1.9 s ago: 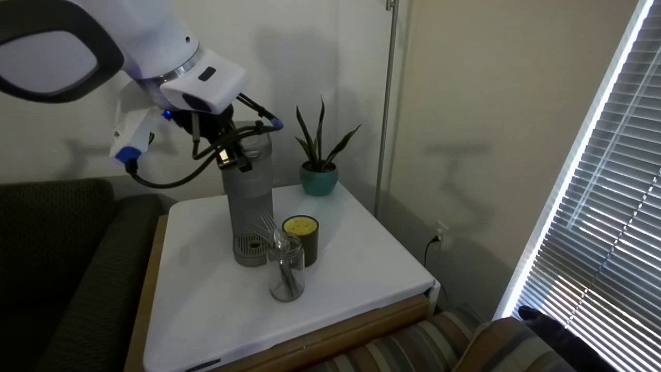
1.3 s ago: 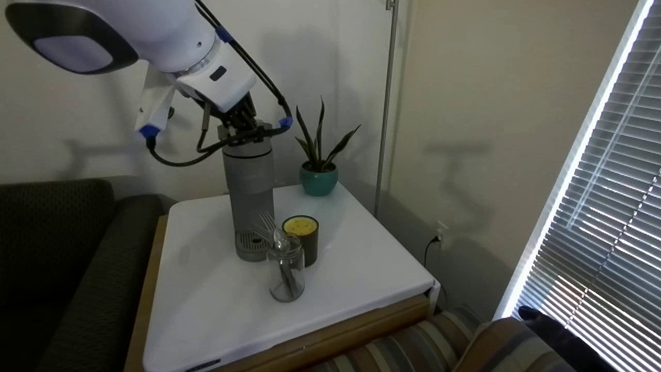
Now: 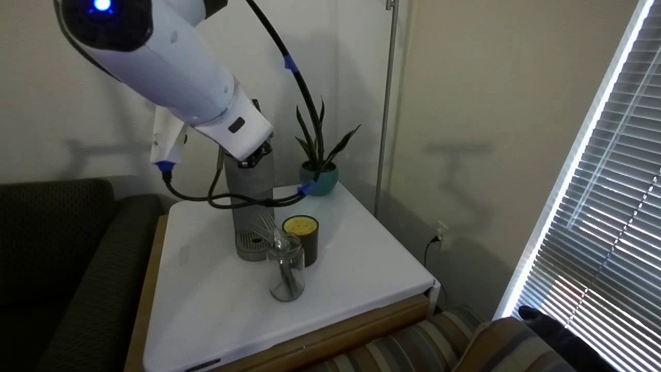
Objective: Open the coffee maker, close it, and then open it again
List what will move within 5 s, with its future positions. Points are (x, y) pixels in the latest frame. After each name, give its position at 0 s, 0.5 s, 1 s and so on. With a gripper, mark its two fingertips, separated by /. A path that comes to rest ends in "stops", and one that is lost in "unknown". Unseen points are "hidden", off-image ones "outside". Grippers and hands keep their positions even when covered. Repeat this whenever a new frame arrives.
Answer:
gripper: (265, 150)/(265, 150) (263, 148)/(263, 148) (262, 150)/(262, 150) (257, 152)/(257, 152) (255, 141)/(255, 141) (255, 134)/(255, 134) (255, 134)/(255, 134) (255, 127)/(255, 127) (255, 120)/(255, 120) (256, 107)/(256, 107) (249, 86)/(249, 86)

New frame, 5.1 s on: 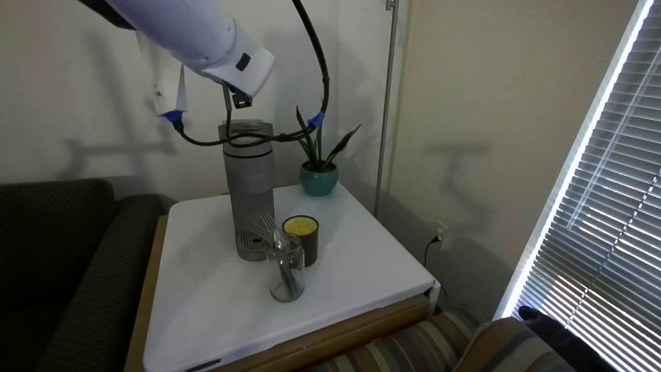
gray coffee maker: (249, 189) (249, 189) (249, 189) (249, 189) (249, 189) (250, 187) (251, 183) (251, 180) (250, 176) stops
gripper: (249, 87)/(249, 86) (268, 117)/(268, 116) (265, 136)/(265, 135) (257, 138)/(257, 138) (248, 143)/(248, 142) (250, 136)/(250, 136) (253, 122)/(253, 122) (249, 104)/(249, 103) (242, 95)/(242, 95) stops

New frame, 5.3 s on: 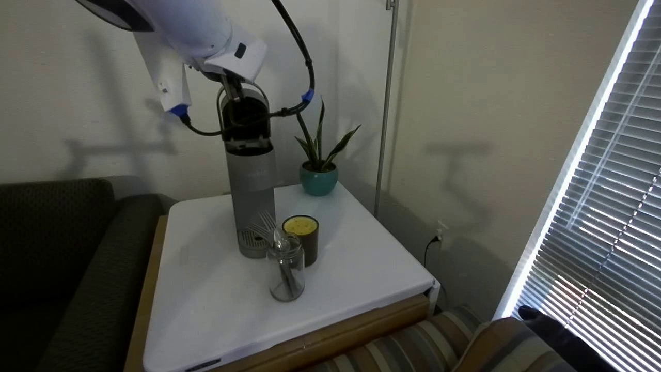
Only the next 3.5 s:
gripper: (237, 91)/(237, 90) (240, 93)/(240, 93) (243, 100)/(242, 100) (245, 101)/(245, 101) (258, 84)/(258, 83) (265, 52)/(264, 51) (264, 45)/(263, 44) (263, 49)/(248, 36)

